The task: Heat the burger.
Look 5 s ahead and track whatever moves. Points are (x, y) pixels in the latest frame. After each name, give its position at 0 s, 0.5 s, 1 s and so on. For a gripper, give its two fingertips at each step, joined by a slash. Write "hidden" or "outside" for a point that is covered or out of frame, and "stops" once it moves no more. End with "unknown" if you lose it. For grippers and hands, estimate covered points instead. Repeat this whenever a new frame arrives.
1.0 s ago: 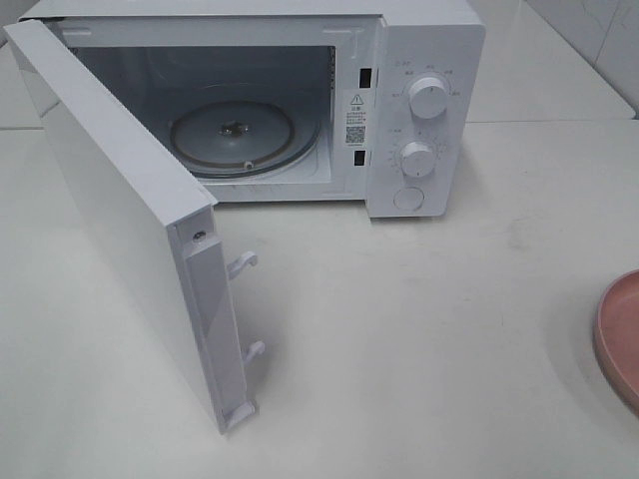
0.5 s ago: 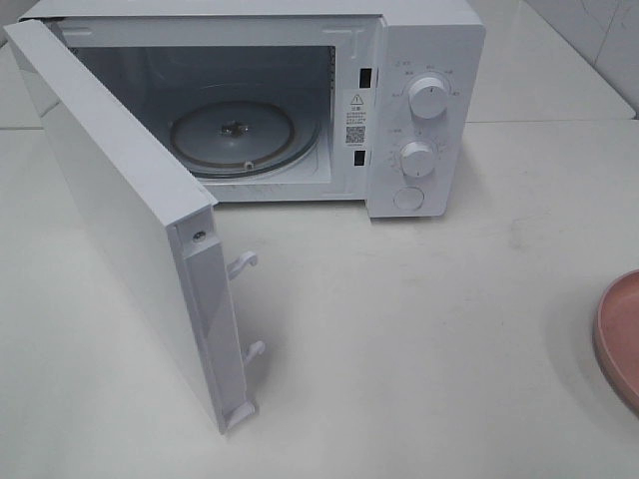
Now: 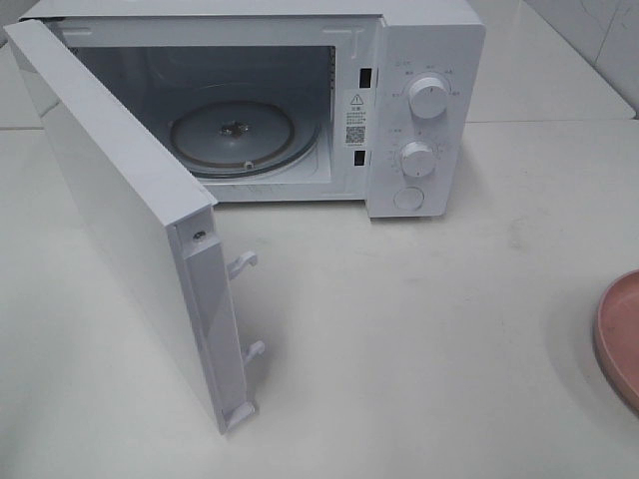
white microwave door: (144, 220) (144, 220) (144, 220) (144, 220) (144, 220) (168, 196) (199, 167) (210, 138) (206, 124) (206, 118) (206, 118)
black robot gripper: outside outside outside outside (62, 183)/(67, 242) (112, 163)/(129, 217) (174, 139)/(207, 186) (231, 114)/(280, 151) (280, 106)/(332, 137) (294, 108)/(346, 136) (303, 142)/(341, 173)

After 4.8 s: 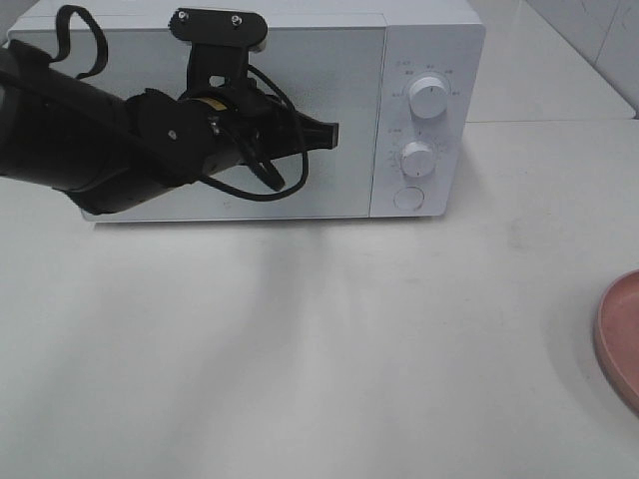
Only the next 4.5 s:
black robot gripper: (284, 107)/(335, 135) (332, 196)/(349, 231) (243, 223)/(263, 282) (114, 224)/(131, 285) (0, 200)/(9, 244) outside outside outside outside outside

